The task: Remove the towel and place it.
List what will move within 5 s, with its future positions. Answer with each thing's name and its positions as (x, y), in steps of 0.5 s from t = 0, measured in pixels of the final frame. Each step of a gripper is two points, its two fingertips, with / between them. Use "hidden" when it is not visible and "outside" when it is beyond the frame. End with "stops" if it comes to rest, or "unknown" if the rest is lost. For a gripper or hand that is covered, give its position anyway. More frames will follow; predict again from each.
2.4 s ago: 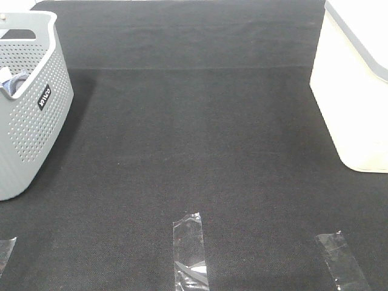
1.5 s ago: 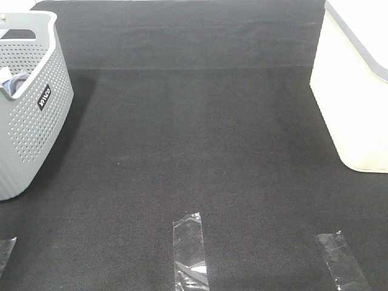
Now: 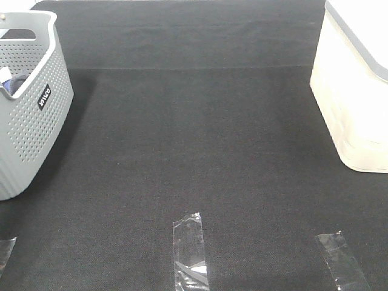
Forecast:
grey towel: (15, 82) (15, 82) (15, 82) (15, 82) (15, 82) (14, 82) (13, 80) (10, 74) (24, 65) (54, 56) (84, 47)

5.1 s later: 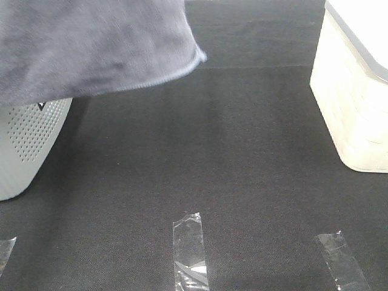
grey towel: (88, 46) (106, 55) (121, 63) (120, 63) (120, 64) (121, 65) (128, 77) (149, 81) (197, 67) (216, 53) (186, 48)
right gripper: outside outside (229, 124)/(258, 96) (210, 124)/(234, 98) (206, 123)/(230, 98) (205, 125)/(228, 102) (195, 127)/(207, 115) (188, 129)/(193, 124) outside outside outside

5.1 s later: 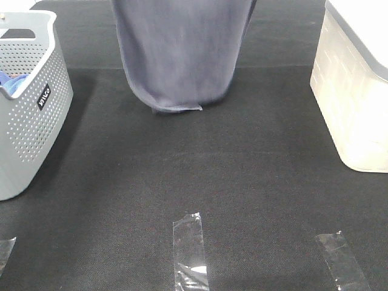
grey towel: (182, 47) (199, 54) (198, 51) (194, 44) (193, 48) (197, 69) (201, 89) (207, 121) (216, 166) (224, 207) (215, 212)
left gripper: outside outside outside outside outside outside outside (112, 120)/(117, 120) (121, 199)/(129, 199) outside outside
right gripper: outside outside outside outside outside outside outside (319, 118)/(323, 120) (349, 185)/(353, 188) outside outside

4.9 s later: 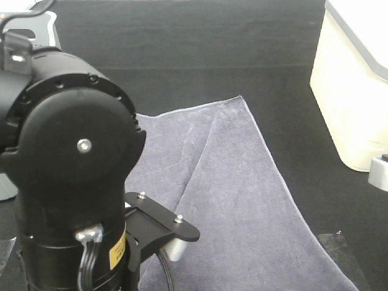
left gripper: outside outside (82, 282)/(133, 290) (81, 135)/(125, 147) (70, 118)/(108, 124) (85, 125)/(118, 131) (86, 130)/(117, 136) (86, 129)/(115, 132) (95, 123)/(123, 127) (99, 121)/(126, 124) (91, 123)/(117, 126)

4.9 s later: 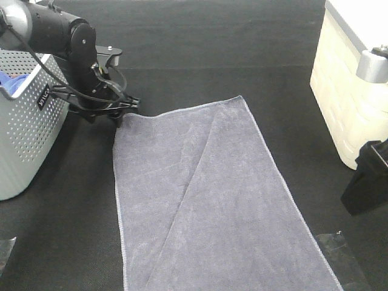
left gripper: (92, 123)/(118, 127) (86, 120)/(114, 124) (101, 122)/(127, 124) (114, 123)/(140, 124) (127, 124)/(153, 126) (132, 126)/(157, 129) (139, 128)/(162, 131) (145, 130)/(159, 132) (144, 131)/(154, 133) (142, 129)/(160, 132) (146, 131)/(161, 134)

